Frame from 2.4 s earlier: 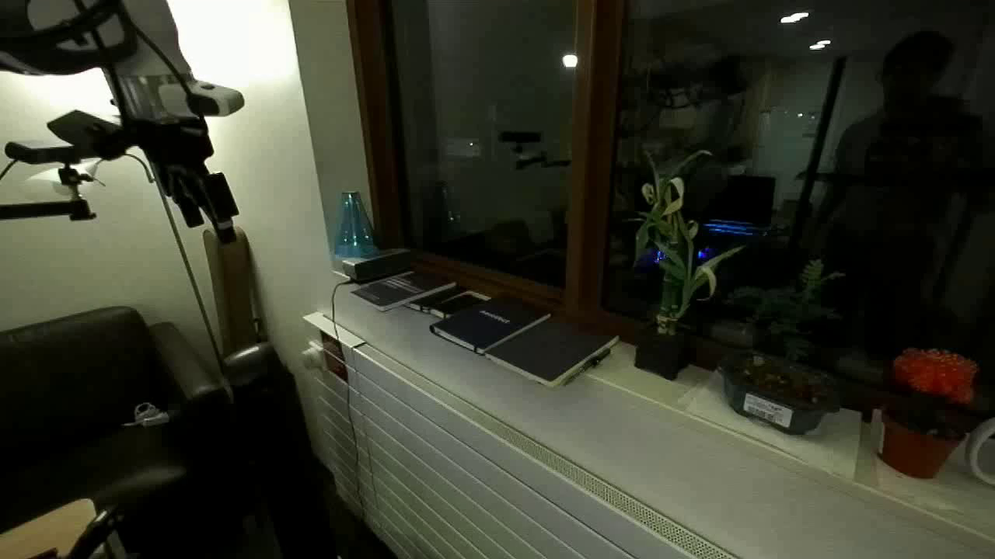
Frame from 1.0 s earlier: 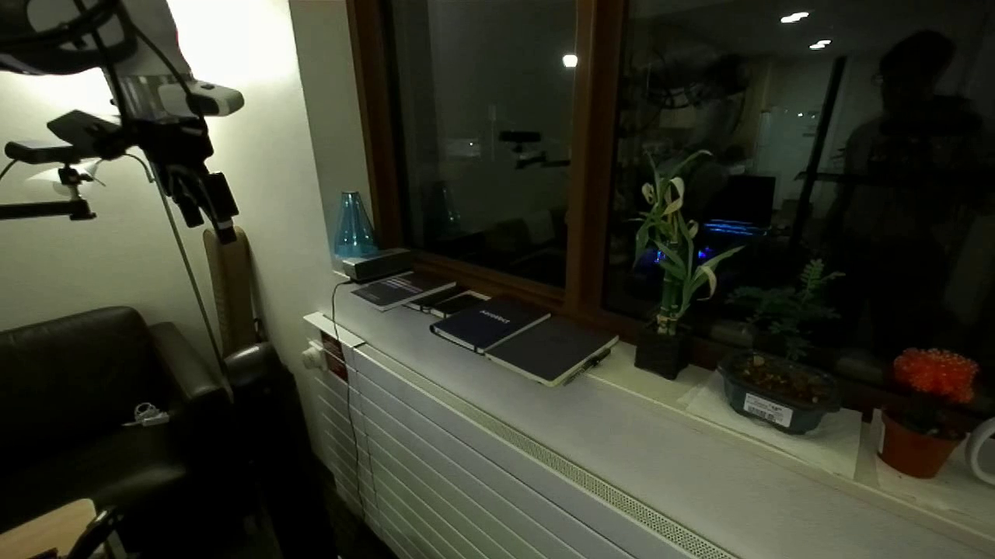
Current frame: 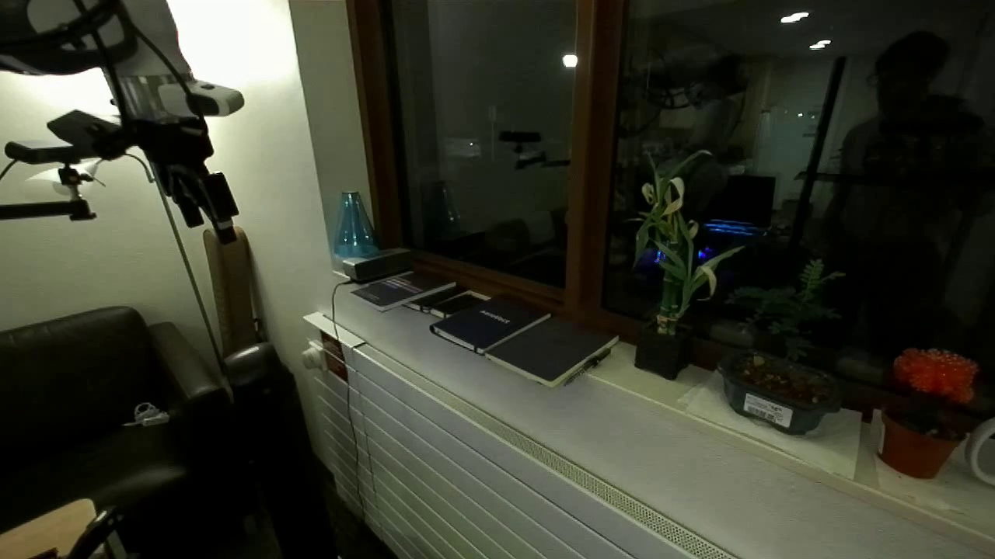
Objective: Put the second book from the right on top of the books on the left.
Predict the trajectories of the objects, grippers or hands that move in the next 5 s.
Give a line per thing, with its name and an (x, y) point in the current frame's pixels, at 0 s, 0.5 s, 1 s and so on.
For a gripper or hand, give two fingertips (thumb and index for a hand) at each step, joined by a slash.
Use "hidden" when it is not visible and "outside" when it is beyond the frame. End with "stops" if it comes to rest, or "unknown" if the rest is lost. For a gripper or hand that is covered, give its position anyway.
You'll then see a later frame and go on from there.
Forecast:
human hand: outside outside outside outside (118, 130)/(123, 137) (138, 105)/(148, 111) (149, 73)/(163, 82) (165, 39)/(185, 54) outside outside outside

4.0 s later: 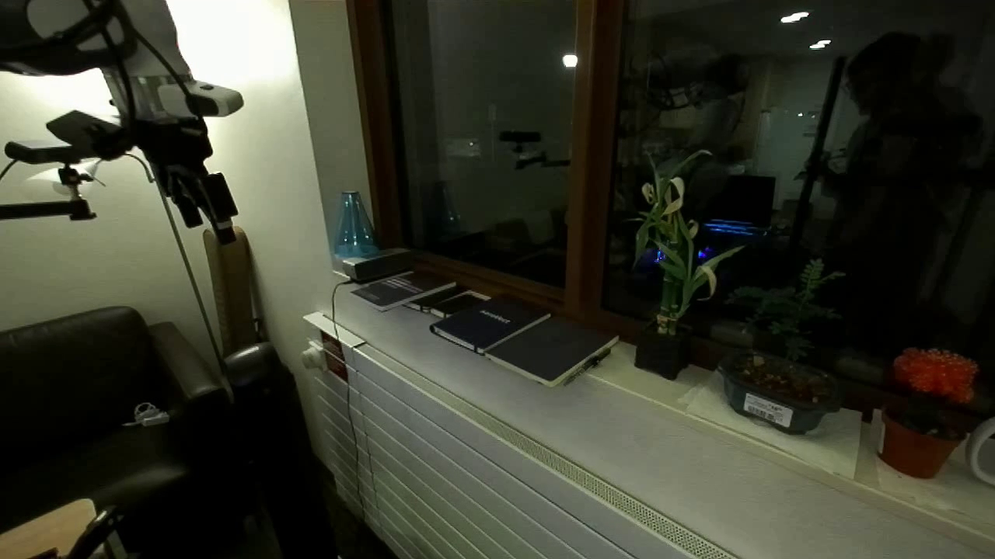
gripper: (227, 243)/(198, 228) (227, 243)/(198, 228) (227, 243)/(198, 228) (227, 243)/(198, 228) (233, 247)/(205, 232) (269, 286)/(243, 273) (313, 314)/(284, 310) (362, 337)/(331, 350) (385, 351)/(348, 377) (402, 346)/(361, 381) (408, 341)/(367, 376)

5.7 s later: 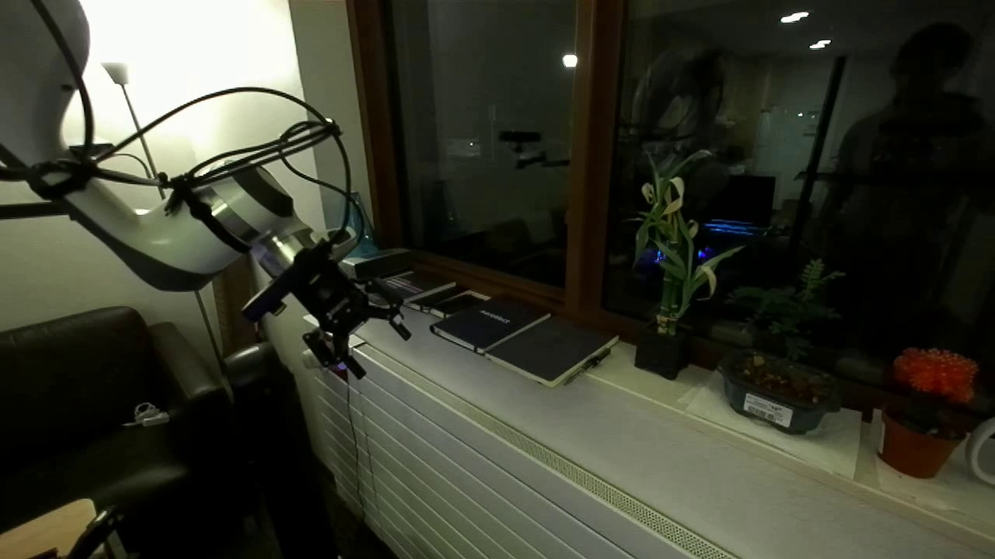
gripper: (408, 341)/(367, 376) (426, 327)/(391, 368) (454, 317)/(432, 358) (461, 314)/(446, 354) (467, 308)/(456, 348) (465, 311)/(453, 350) (465, 311)/(453, 350) (456, 313)/(446, 352) (430, 315)/(427, 357) (426, 308)/(428, 350) (438, 314)/(438, 355)

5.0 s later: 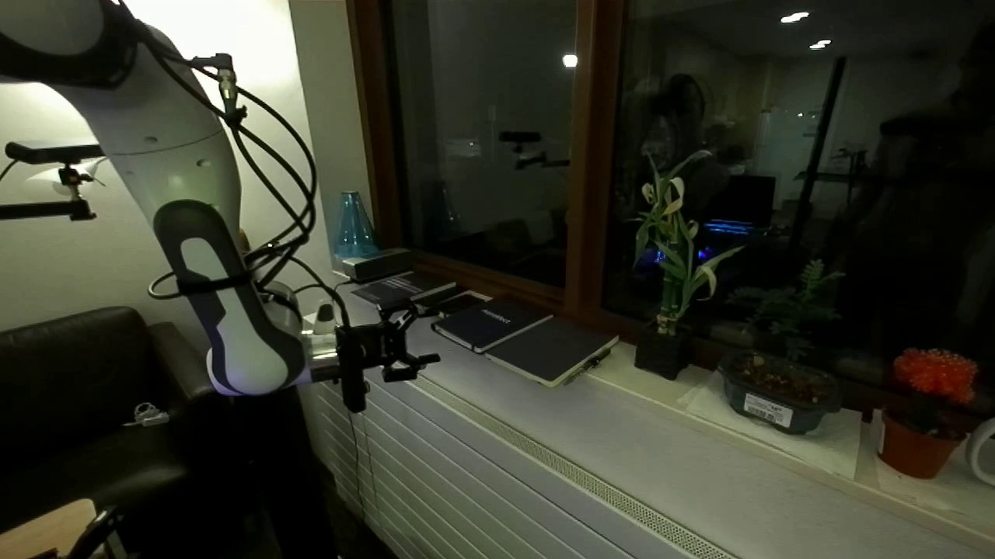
dark blue notebook with white lettering: (490, 321) (490, 321) (490, 321) (490, 321) (490, 321) (487, 309) (484, 295) (469, 278) (442, 260) (425, 249) (405, 245)
gripper: (438, 314)/(438, 355) (448, 302)/(450, 343) (456, 305)/(457, 335) (461, 319)/(461, 330) (461, 322)/(461, 330) (459, 320)/(459, 328) (453, 306)/(454, 314) (435, 271)/(436, 279) (409, 255)/(410, 263) (392, 246)/(393, 253) (374, 239)/(374, 246)

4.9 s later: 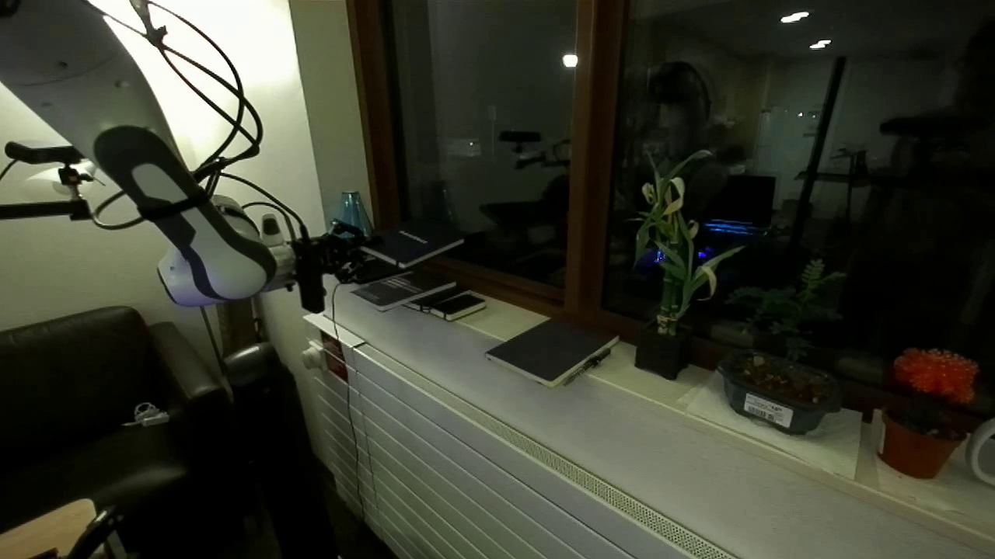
dark blue notebook with white lettering: (410, 244) (390, 248) (386, 258) (388, 267) (391, 277) (392, 283) (392, 286) (393, 286) (397, 283) stops
gripper: (381, 239)/(381, 247) (361, 244)/(361, 251) (361, 253)/(362, 260) (368, 260)/(369, 268) (367, 278)/(367, 285) (375, 283)/(376, 299) (380, 276)/(382, 309) (392, 283)/(389, 311) (404, 285)/(401, 296) (404, 280)/(401, 290) (415, 271)/(405, 298)

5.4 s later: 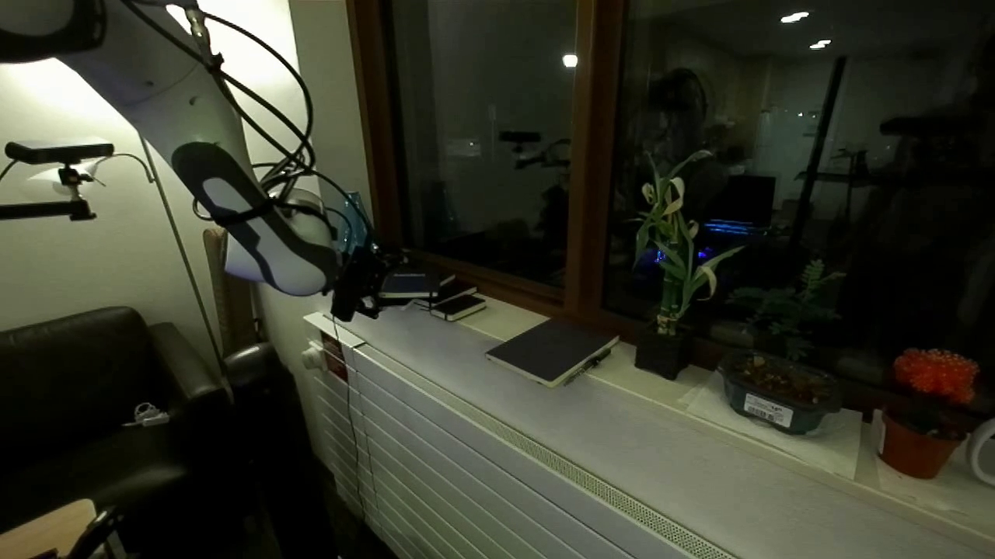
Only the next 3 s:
gripper: (415, 268)/(401, 303) (413, 269)/(394, 304) (408, 265)/(388, 301) (392, 279)/(369, 314) (381, 288)/(355, 318) (384, 296)/(355, 322) (382, 298)/(353, 324)

